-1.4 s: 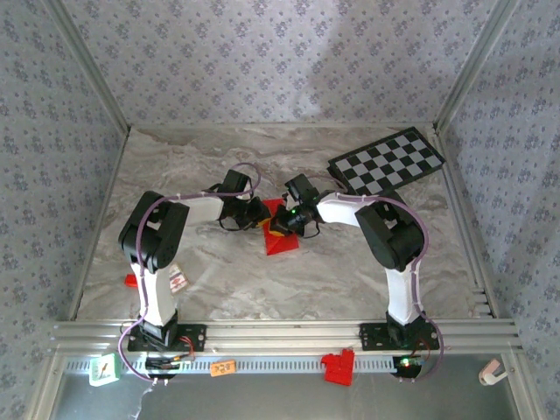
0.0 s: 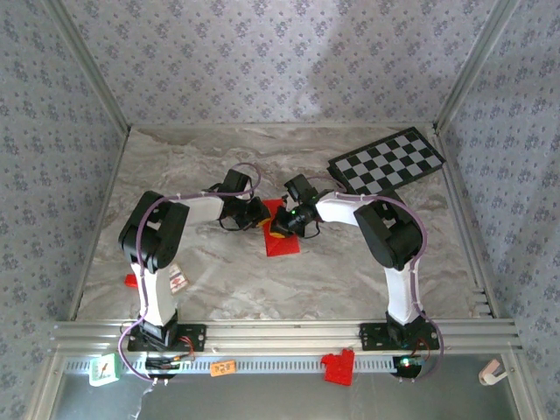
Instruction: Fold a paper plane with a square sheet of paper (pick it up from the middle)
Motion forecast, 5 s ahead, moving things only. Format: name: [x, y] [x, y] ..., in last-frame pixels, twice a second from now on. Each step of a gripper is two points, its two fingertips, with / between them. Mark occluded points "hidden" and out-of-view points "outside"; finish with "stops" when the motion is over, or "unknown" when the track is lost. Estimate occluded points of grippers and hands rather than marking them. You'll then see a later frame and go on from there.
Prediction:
robot's left gripper: [267, 221]/[269, 219] [267, 221]/[269, 219] [267, 221]/[269, 219] [264, 216]/[267, 214] [243, 211]/[248, 207] [257, 221]/[258, 220] [266, 229]/[266, 229] [267, 228]/[267, 228] [266, 230]/[266, 230] [266, 230]/[266, 230] [267, 224]/[269, 222]
robot's right gripper: [272, 233]/[272, 234] [271, 233]/[271, 233] [271, 233]/[271, 233] [271, 233]/[271, 233] [265, 229]/[273, 233] [271, 232]/[273, 233] [272, 233]/[272, 233] [273, 232]/[273, 232] [273, 227]/[273, 227] [283, 234]/[283, 234] [284, 234]/[285, 235]

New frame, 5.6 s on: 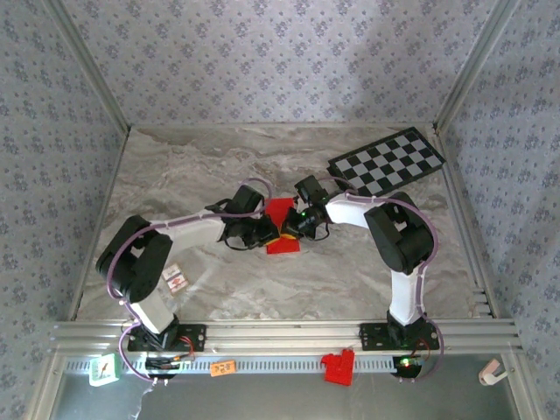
robot's right gripper: [284, 234]/[285, 235] [284, 234]/[285, 235] [284, 234]/[285, 235] [284, 234]/[285, 235] [284, 233]/[285, 234] [285, 226]/[292, 229] [291, 217]/[303, 219] [293, 224]/[305, 225] stops

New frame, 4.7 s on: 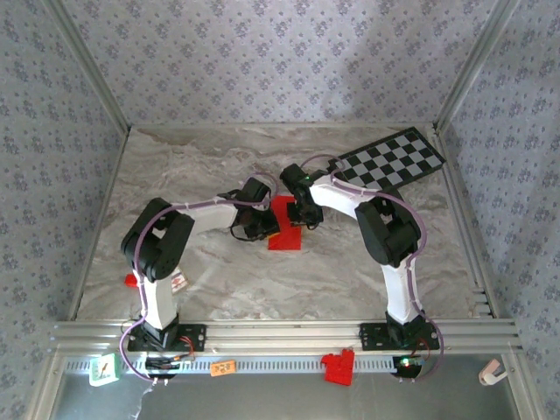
robot's left gripper: [275, 234]/[277, 233] [274, 234]/[276, 233] [274, 234]/[276, 233] [275, 234]/[276, 234] [275, 234]/[276, 234] [275, 235]/[277, 234] [276, 234]/[278, 233] [283, 232]/[287, 230] [285, 237]/[285, 237] [281, 242]/[282, 242] [278, 246]/[278, 246]
robot's right gripper: [298, 226]/[305, 225] [301, 221]/[309, 221] [287, 220]/[287, 220] [288, 228]/[289, 229] [294, 225]/[295, 225] [301, 216]/[303, 217] [290, 227]/[291, 227] stops

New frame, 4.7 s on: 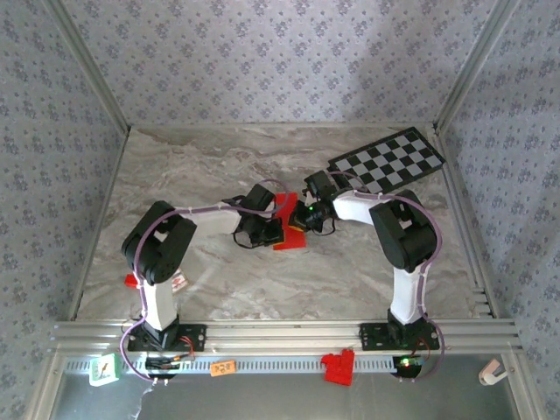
robot's left gripper: [281, 243]/[281, 243] [272, 252]/[273, 252] [277, 240]/[277, 240] [276, 242]/[276, 242] [275, 243]/[275, 243] [275, 243]/[275, 243] [279, 232]/[283, 230] [276, 225]/[278, 224] stops
robot's right gripper: [291, 226]/[293, 226] [292, 226]/[293, 226] [291, 226]/[292, 226] [292, 222]/[294, 223] [285, 232]/[287, 233] [304, 218]/[306, 219] [307, 213]/[313, 217] [299, 225]/[307, 231] [292, 225]/[297, 230] stops

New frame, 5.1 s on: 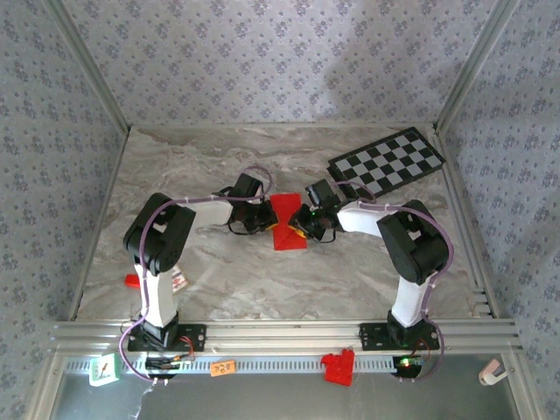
red folded paper: [288, 221] [287, 220] [287, 219] [282, 210] [272, 190] [273, 184] [256, 186] [241, 198] [257, 215] stops
robot's left gripper: [276, 224]/[276, 224] [276, 224]/[276, 224] [275, 224]/[276, 224] [243, 217]/[254, 203] [264, 204]/[268, 188] [267, 194]/[267, 190] [253, 192]/[254, 192] [234, 200]/[235, 200] [260, 218]/[269, 217] [252, 202]/[268, 193] [218, 215]/[236, 200]
robot's right gripper: [291, 226]/[297, 230] [284, 222]/[288, 226] [286, 225]/[287, 226] [284, 207]/[284, 207] [274, 187]/[274, 187] [274, 186]/[275, 188] [305, 179]/[316, 188] [321, 193]/[335, 201] [330, 196]/[343, 205] [299, 210]/[312, 215] [256, 215]/[268, 218]

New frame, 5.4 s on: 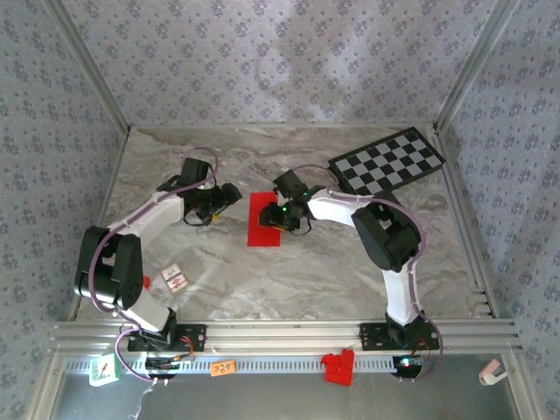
red folded paper: [264, 219] [271, 222] [278, 225] [279, 226] [280, 226] [280, 226] [280, 226] [280, 225] [281, 221] stops
robot's left gripper: [220, 215]/[238, 200] [233, 227]/[252, 211] [251, 238]/[266, 224] [259, 243]/[268, 236] [262, 244]/[271, 237] [267, 243]/[275, 238] [268, 234]/[276, 227] [272, 233]/[273, 231] [272, 230]/[272, 229] stops
robot's right gripper: [264, 224]/[276, 226] [279, 225]/[291, 228] [283, 229]/[295, 232] [285, 229]/[296, 232] [285, 229]/[296, 232] [285, 229]/[296, 232] [286, 229]/[296, 232] [285, 227]/[296, 230] [286, 217]/[308, 210] [276, 246]/[291, 226] [281, 243]/[291, 228]

